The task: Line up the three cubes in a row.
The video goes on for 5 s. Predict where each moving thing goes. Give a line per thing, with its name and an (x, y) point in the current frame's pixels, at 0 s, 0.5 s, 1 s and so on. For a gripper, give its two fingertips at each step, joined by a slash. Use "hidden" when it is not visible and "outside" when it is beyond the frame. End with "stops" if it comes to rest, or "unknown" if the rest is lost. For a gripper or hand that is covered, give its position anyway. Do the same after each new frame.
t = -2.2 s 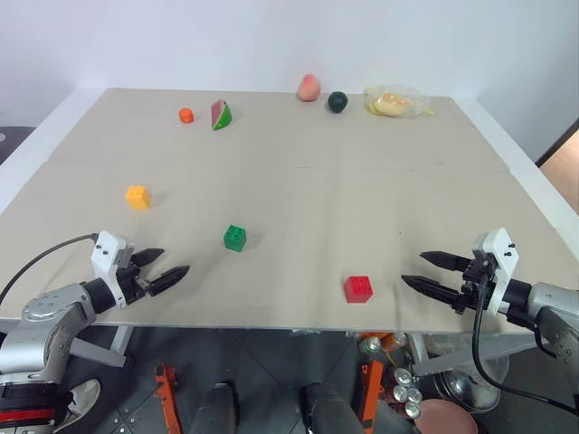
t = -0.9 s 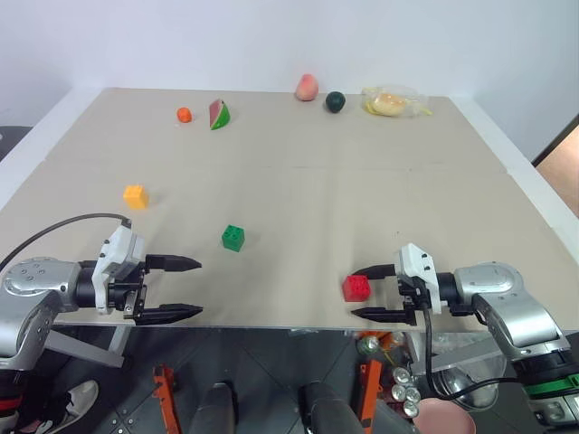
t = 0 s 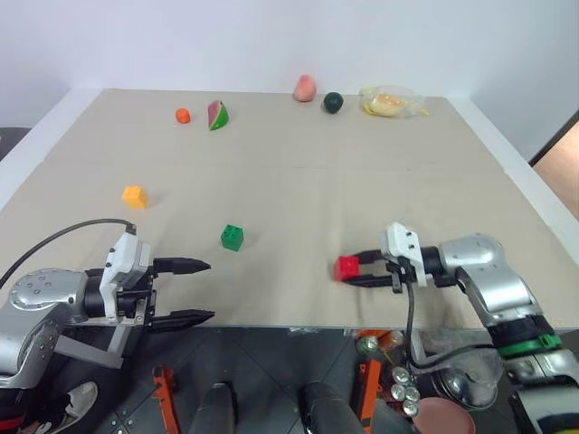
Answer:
red cube: (346, 269) (332, 268) (332, 251) (336, 248) (341, 249) (342, 250) (342, 250) (342, 250) (342, 250) (343, 250) (347, 250)
green cube: (233, 239) (233, 239) (233, 239) (233, 239) (233, 239) (233, 239) (233, 239) (233, 239) (232, 235) (235, 230) (265, 231)
left gripper: (211, 267)/(215, 313) (213, 274)/(219, 321) (213, 274)/(221, 322) (211, 274)/(220, 322) (210, 275)/(219, 322) (200, 264)/(214, 307) (193, 251)/(214, 281) (213, 238)/(238, 260) (221, 233)/(242, 247) (227, 229)/(244, 238) (260, 228)/(270, 242)
right gripper: (346, 259)/(342, 280) (329, 257)/(329, 280) (329, 241)/(330, 263) (335, 238)/(334, 260) (342, 239)/(338, 260) (339, 234)/(343, 271) (348, 202)/(346, 242) (342, 183)/(335, 226) (340, 183)/(332, 226) (348, 192)/(337, 233) (383, 234)/(367, 269)

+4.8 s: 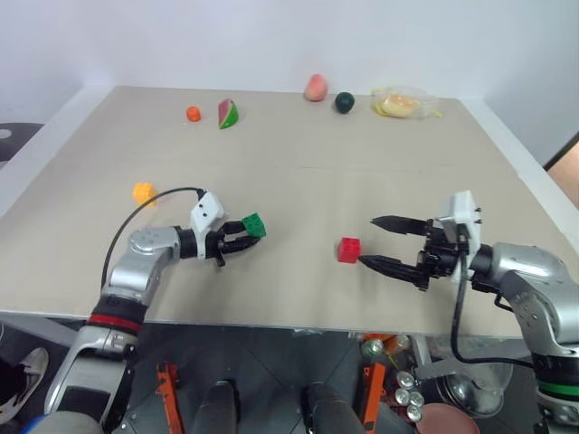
green cube: (254, 226) (288, 240) (304, 251) (306, 247) (304, 247) (302, 248) stops
left gripper: (248, 224)/(261, 237) (284, 235)/(290, 252) (300, 244)/(304, 263) (303, 240)/(306, 259) (301, 240)/(304, 260) (298, 240)/(301, 265) (276, 233)/(279, 266) (213, 223)/(224, 248) (155, 212)/(188, 223) (117, 206)/(156, 217) (124, 195)/(159, 204)
right gripper: (370, 221)/(358, 258) (408, 260)/(383, 292) (417, 260)/(387, 290) (409, 252)/(380, 282) (411, 247)/(381, 278) (411, 244)/(382, 275) (406, 229)/(378, 263) (373, 199)/(350, 234) (328, 182)/(304, 213) (314, 185)/(291, 216) (316, 188)/(293, 219)

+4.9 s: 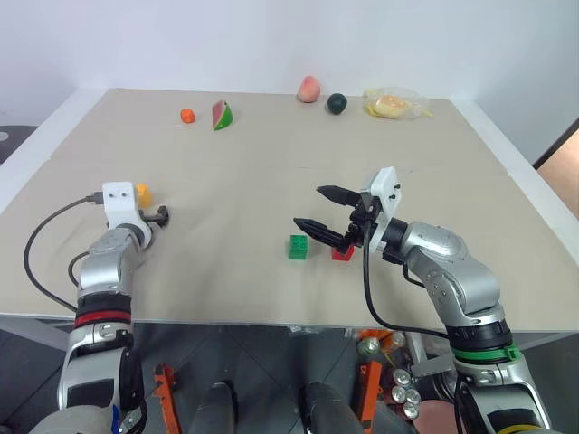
yellow cube: (140, 195) (142, 194) (202, 193) (254, 212) (251, 225) (247, 238) (249, 243) (256, 244) stops
left gripper: (122, 196)/(162, 206) (130, 193)/(152, 198) (193, 192)/(212, 201) (249, 211)/(264, 225) (246, 222)/(259, 238) (244, 233)/(254, 251) (246, 238)/(254, 256) (252, 239)/(260, 257) (253, 239)/(260, 258) (257, 234)/(260, 263) (236, 233)/(236, 264)
right gripper: (316, 188)/(293, 219) (317, 188)/(294, 219) (343, 187)/(318, 216) (379, 188)/(349, 213) (392, 191)/(360, 216) (405, 193)/(370, 219) (410, 194)/(375, 220) (411, 198)/(375, 223) (411, 197)/(376, 223) (412, 198)/(376, 223) (407, 185)/(373, 212)

